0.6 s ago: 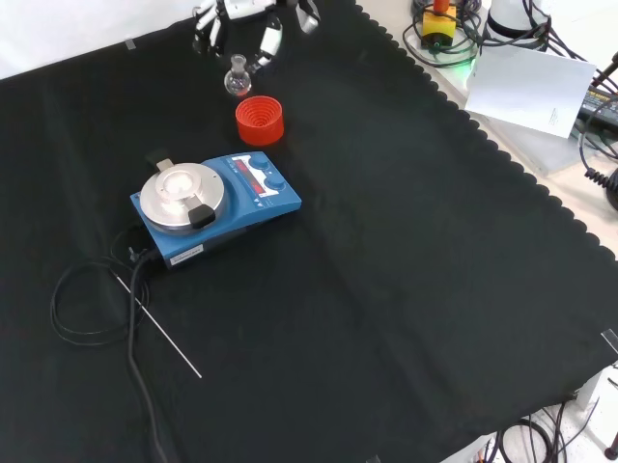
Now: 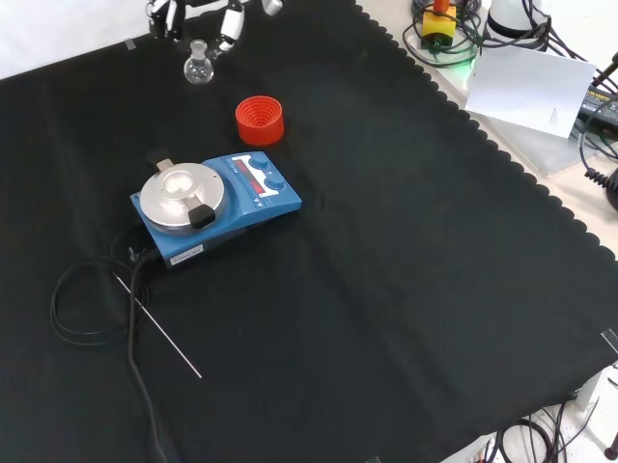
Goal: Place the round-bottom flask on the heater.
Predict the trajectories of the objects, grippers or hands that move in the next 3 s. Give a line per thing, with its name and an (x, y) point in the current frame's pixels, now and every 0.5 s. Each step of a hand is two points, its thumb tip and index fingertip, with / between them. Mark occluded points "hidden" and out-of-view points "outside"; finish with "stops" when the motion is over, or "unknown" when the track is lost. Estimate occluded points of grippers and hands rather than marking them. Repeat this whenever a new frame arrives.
round-bottom glass flask: (198, 66) (183, 100) (171, 132) (172, 155) (174, 171) (174, 176) (174, 179)
robot hand: (210, 55)/(180, 42) (194, 90)/(163, 81) (182, 123)/(149, 116) (184, 145)/(149, 139) (187, 162)/(153, 159) (184, 166)/(149, 165) (189, 165)/(143, 165)

